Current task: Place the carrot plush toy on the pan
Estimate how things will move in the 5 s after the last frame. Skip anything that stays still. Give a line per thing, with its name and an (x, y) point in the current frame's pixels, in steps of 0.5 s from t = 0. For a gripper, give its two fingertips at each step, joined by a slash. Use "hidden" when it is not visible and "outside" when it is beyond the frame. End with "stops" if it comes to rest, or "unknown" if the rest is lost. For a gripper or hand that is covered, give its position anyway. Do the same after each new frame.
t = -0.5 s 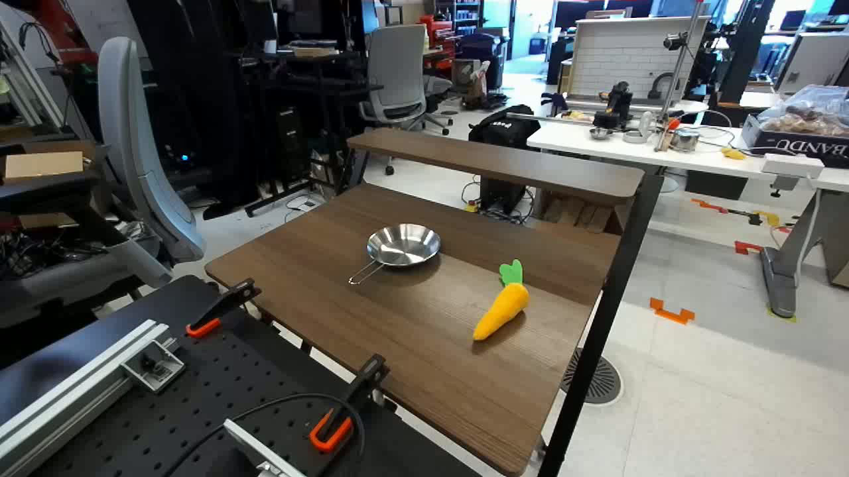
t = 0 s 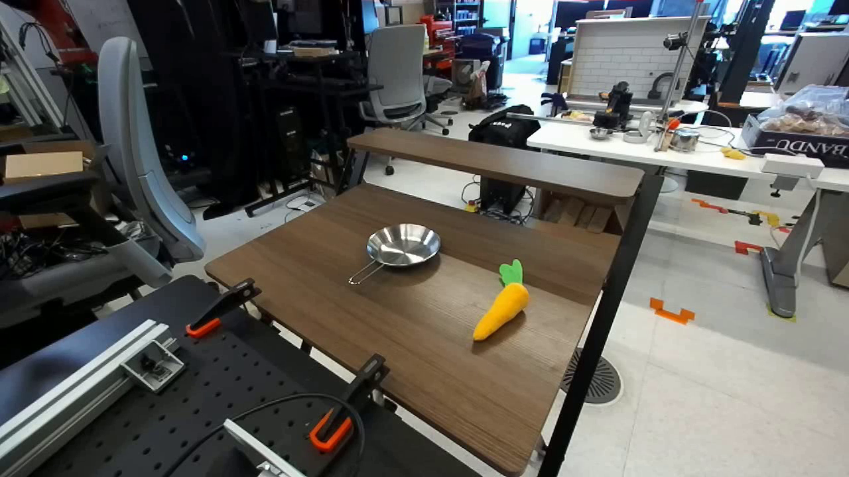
orange carrot plush toy: (504, 302) (504, 302) (504, 302) (504, 302) (504, 302) (504, 302) (504, 302) (502, 303) (500, 303) (494, 289) (484, 258)
gripper: (265, 35)/(212, 37) (262, 46)/(210, 46) (278, 104)/(227, 96) (345, 185)/(291, 169) (406, 236)/(351, 213) (460, 258)/(404, 237) (498, 280)/(443, 258) (523, 302)/(469, 280) (523, 316)/(474, 296) (510, 314)/(491, 306) (499, 284)/(492, 282)

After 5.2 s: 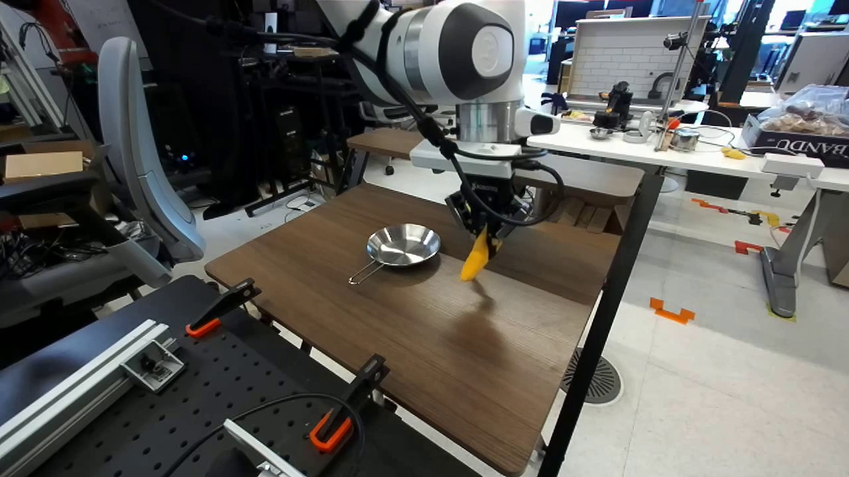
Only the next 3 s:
orange carrot plush toy: (480, 245) (453, 230) (426, 215) (401, 203) (407, 224) (410, 236) (410, 236)
gripper: (490, 260)/(483, 258) (454, 209)/(449, 208) (420, 203)/(415, 202) (410, 210)/(405, 209) (417, 217)/(389, 214) (424, 202)/(380, 198) (416, 171)/(370, 169)

